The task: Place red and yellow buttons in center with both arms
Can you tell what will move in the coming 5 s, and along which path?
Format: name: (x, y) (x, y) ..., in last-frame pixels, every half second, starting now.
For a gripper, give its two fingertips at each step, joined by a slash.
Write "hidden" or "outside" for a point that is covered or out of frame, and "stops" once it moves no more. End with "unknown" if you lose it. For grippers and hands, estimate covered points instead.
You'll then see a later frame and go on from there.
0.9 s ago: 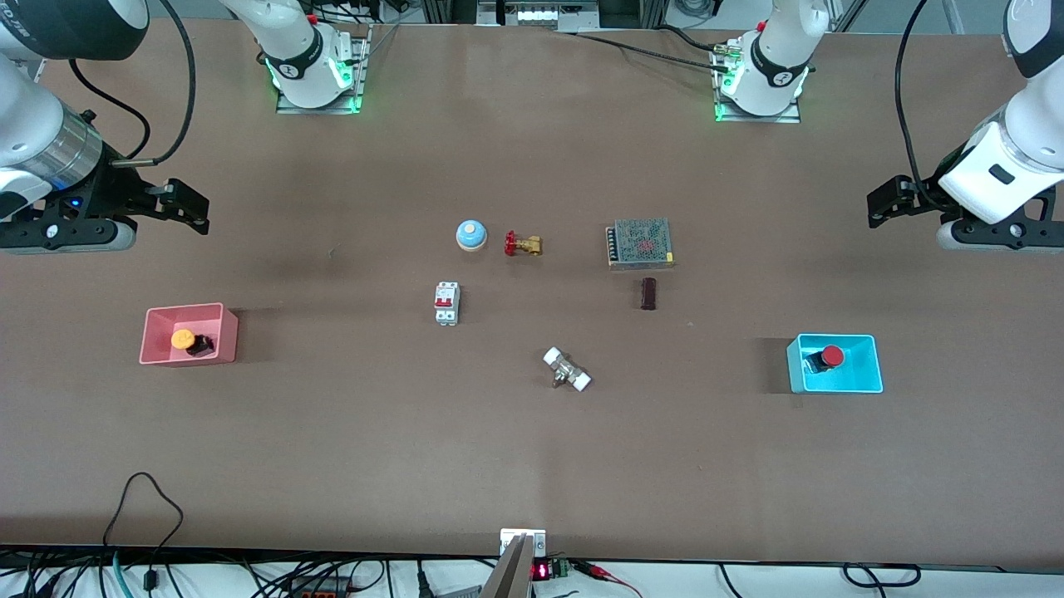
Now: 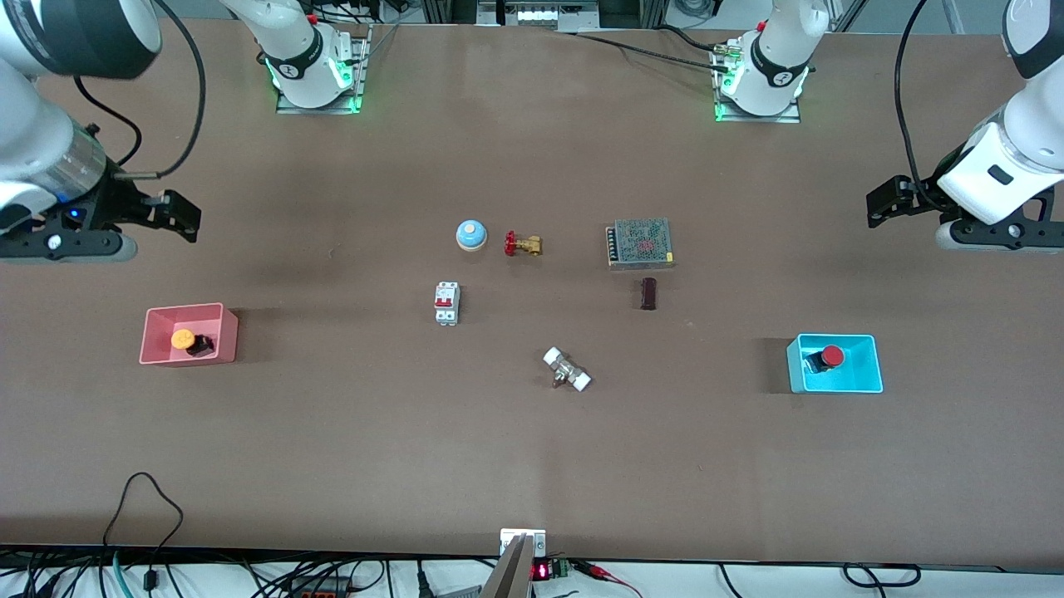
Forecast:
yellow push button: (191, 342) (191, 342) (191, 342) (191, 342) (191, 342) (191, 342) (191, 342) (191, 342) (183, 338) (180, 289) (276, 264)
robot's left gripper: (871, 223)/(937, 225) (861, 245)/(924, 248) (859, 311)/(919, 312) (843, 358)/(896, 357) (819, 367)/(867, 367) (811, 363)/(858, 362) (805, 363)/(849, 362) (809, 363)/(842, 363) (817, 366)/(834, 367) (857, 358)/(877, 359) (823, 346)/(845, 349)
robot's right gripper: (120, 239)/(190, 238) (121, 276)/(186, 267) (103, 309)/(160, 299) (130, 332)/(181, 321) (156, 346)/(203, 334) (155, 348)/(201, 336) (161, 350)/(207, 339) (178, 349)/(204, 342) (179, 350)/(198, 345) (157, 301)/(180, 295) (279, 274)/(301, 270)

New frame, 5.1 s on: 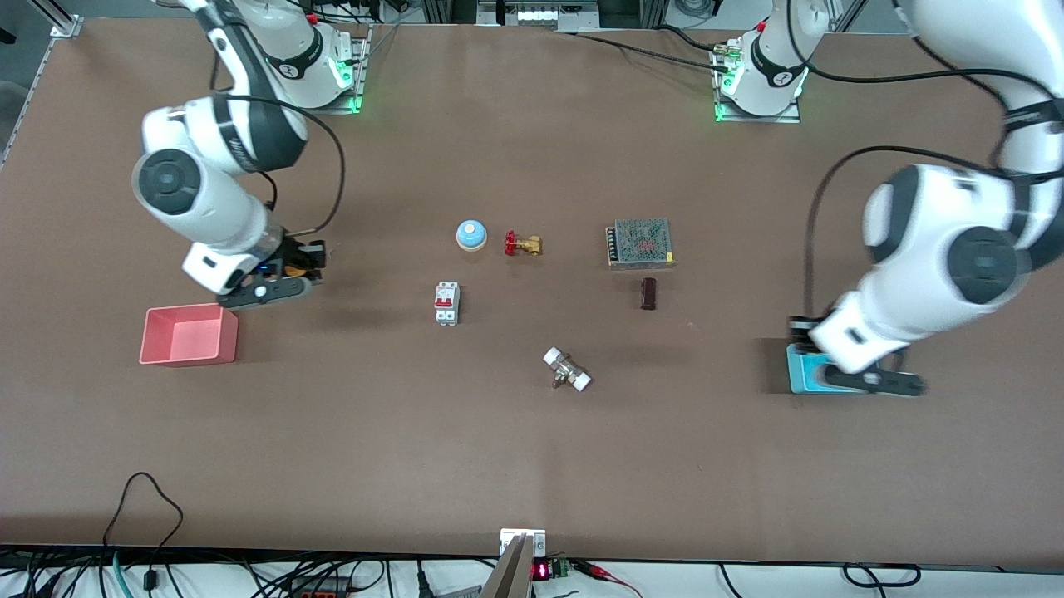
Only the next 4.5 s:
yellow push button: (303, 261) (348, 271) (358, 281) stops
robot's left gripper: (796, 344)/(818, 347) (686, 363)/(704, 364) (634, 357)/(651, 357) (624, 358)/(650, 357) (622, 355)/(669, 355) (678, 325)/(733, 323) (755, 287)/(818, 287) (838, 245)/(903, 245) (895, 241)/(961, 248) (895, 238)/(961, 246)
robot's right gripper: (295, 276)/(316, 272) (337, 288)/(356, 284) (350, 296)/(368, 291) (350, 296)/(369, 291) (334, 300)/(377, 292) (310, 309)/(356, 302) (221, 295)/(277, 297) (152, 265)/(213, 272) (145, 261)/(208, 266) (145, 260)/(207, 265)

